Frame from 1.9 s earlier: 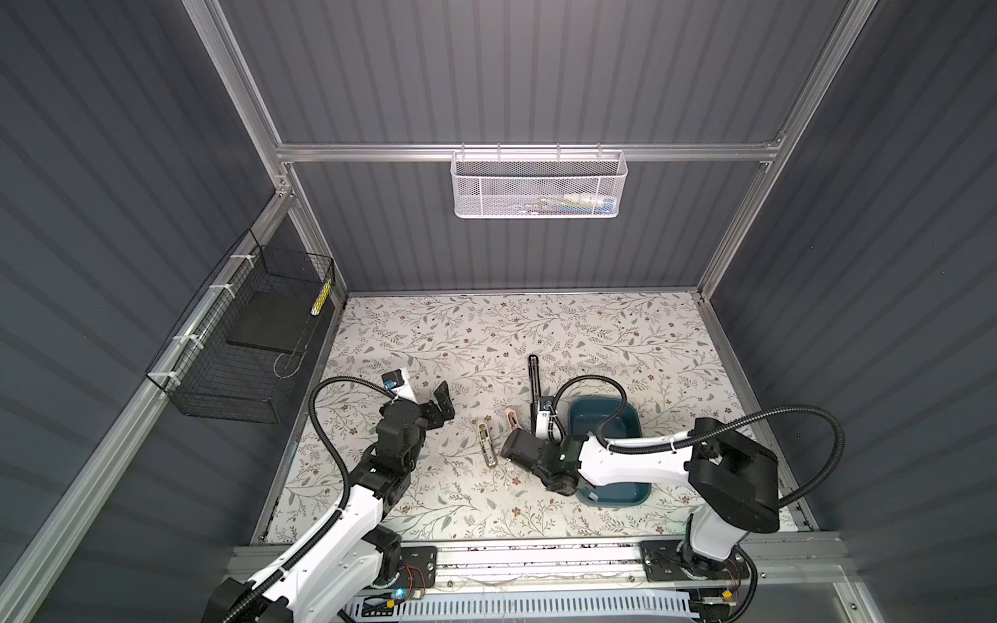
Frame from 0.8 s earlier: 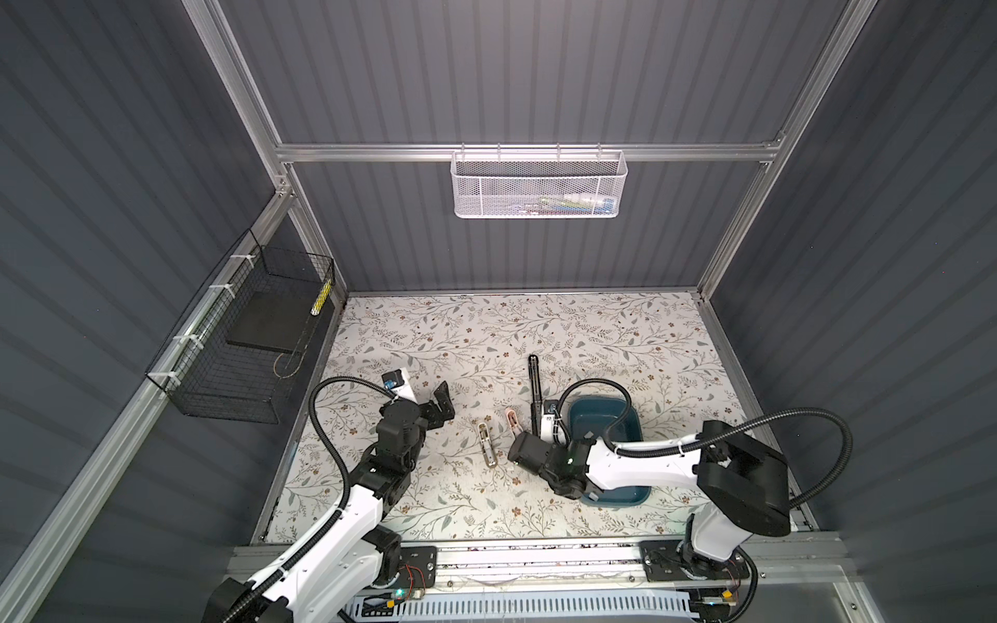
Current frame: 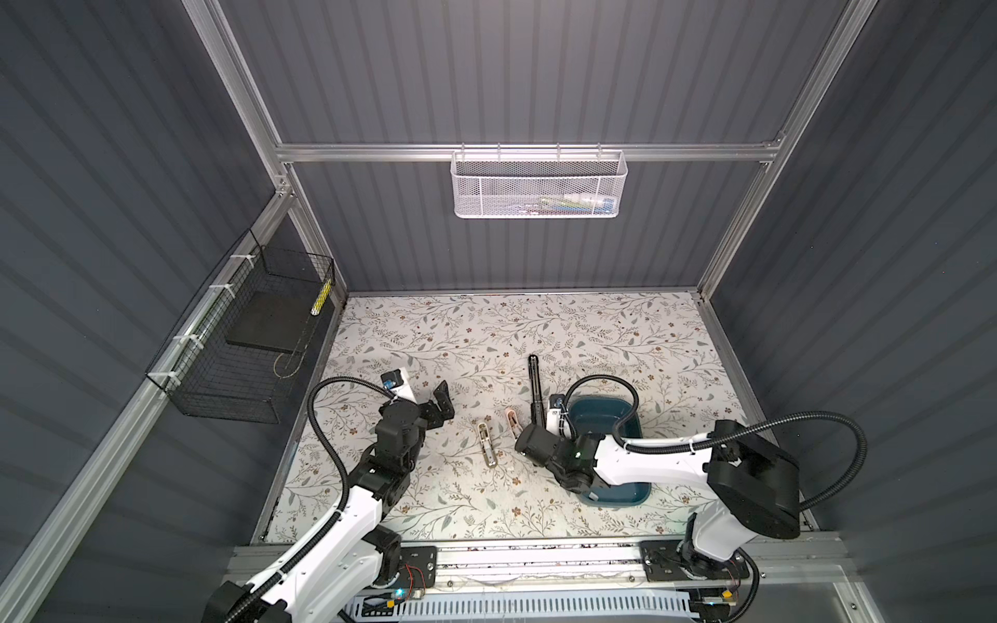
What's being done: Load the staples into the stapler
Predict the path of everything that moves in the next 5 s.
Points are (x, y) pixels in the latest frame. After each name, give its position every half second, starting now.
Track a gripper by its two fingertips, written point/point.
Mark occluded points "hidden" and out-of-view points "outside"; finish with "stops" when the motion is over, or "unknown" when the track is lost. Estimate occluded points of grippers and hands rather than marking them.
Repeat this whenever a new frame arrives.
robot's right gripper: (544, 436)/(553, 436) (543, 437)/(550, 437) (547, 442)/(553, 442) (555, 431)/(565, 431) (599, 438)/(613, 439) (607, 449)/(622, 451) (598, 431)/(611, 434) (591, 431)/(604, 433) (594, 434)/(607, 436) stops

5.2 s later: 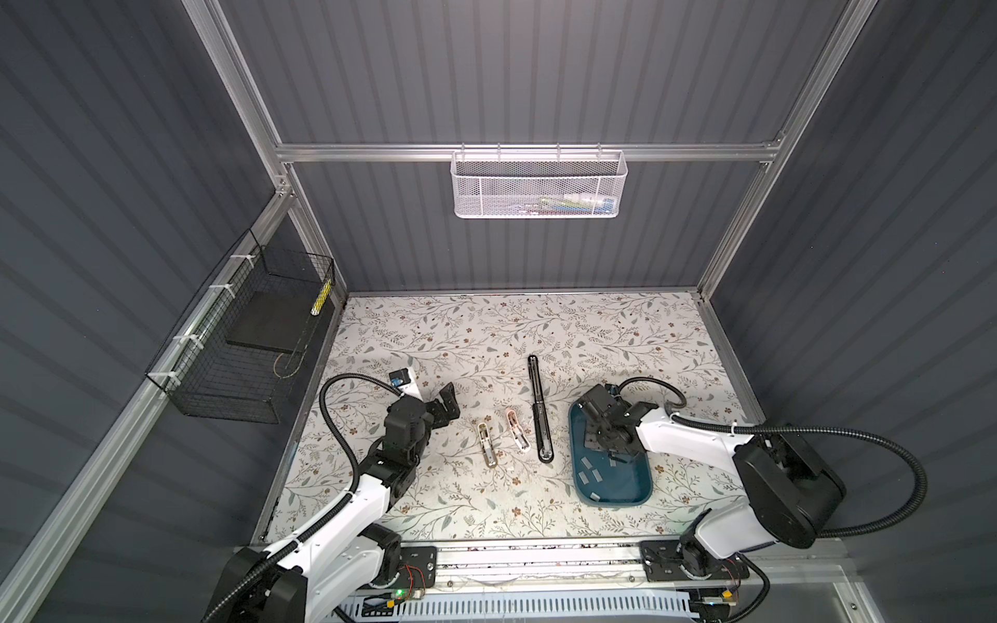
robot's right gripper: (596, 438)/(603, 440) (593, 437)/(600, 438) (591, 438)/(601, 439) (593, 438)/(599, 439) (603, 436)/(609, 437) (602, 424)/(608, 424) (556, 413)/(561, 412) (524, 422)/(529, 419) (517, 430)/(521, 427) stops

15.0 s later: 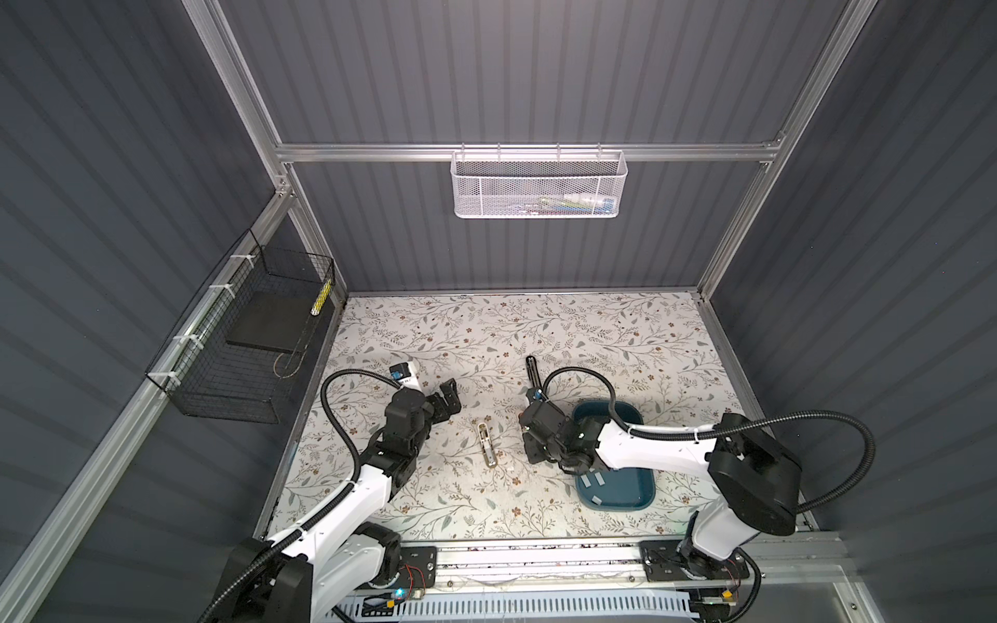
robot's right gripper: (530, 438)/(534, 437) (541, 428)/(543, 427) (597, 432)/(598, 432) (605, 436)/(616, 437) (586, 431)/(600, 431) (585, 431)/(599, 432) (585, 433)/(599, 435) (585, 435)/(595, 436) (587, 437)/(596, 438) (588, 436)/(593, 436) (592, 410)/(597, 410)

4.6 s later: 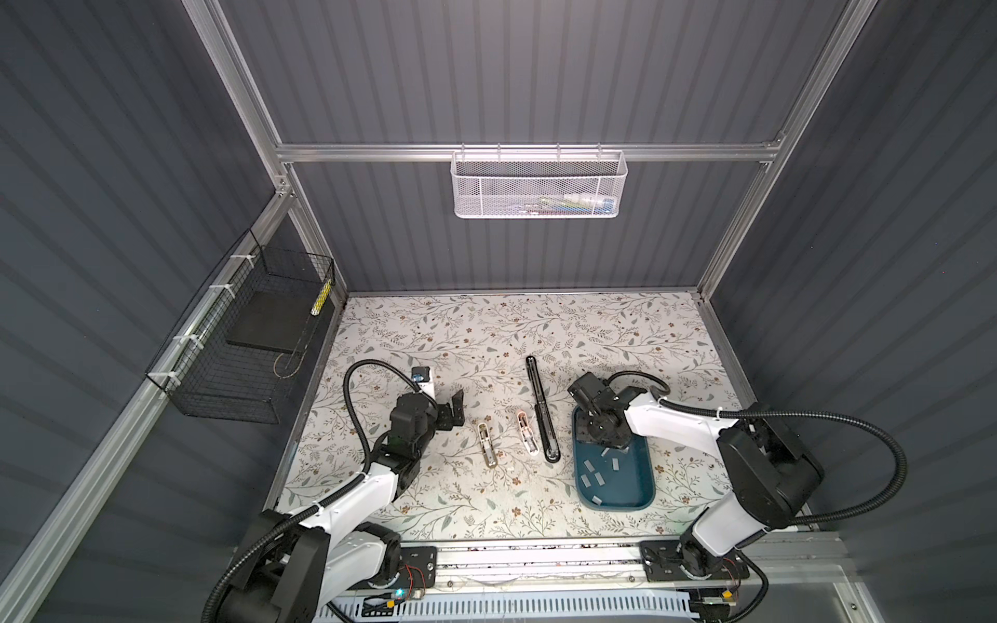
robot's right gripper: (589, 435)/(594, 436) (589, 408)/(594, 407) (534, 426)/(539, 423) (524, 432)/(529, 430) (529, 433)/(533, 430) (525, 429)/(529, 427) (524, 433)/(528, 431) (524, 435)/(528, 433) (528, 438)/(532, 436) (531, 443)/(536, 441) (531, 449)/(539, 444)

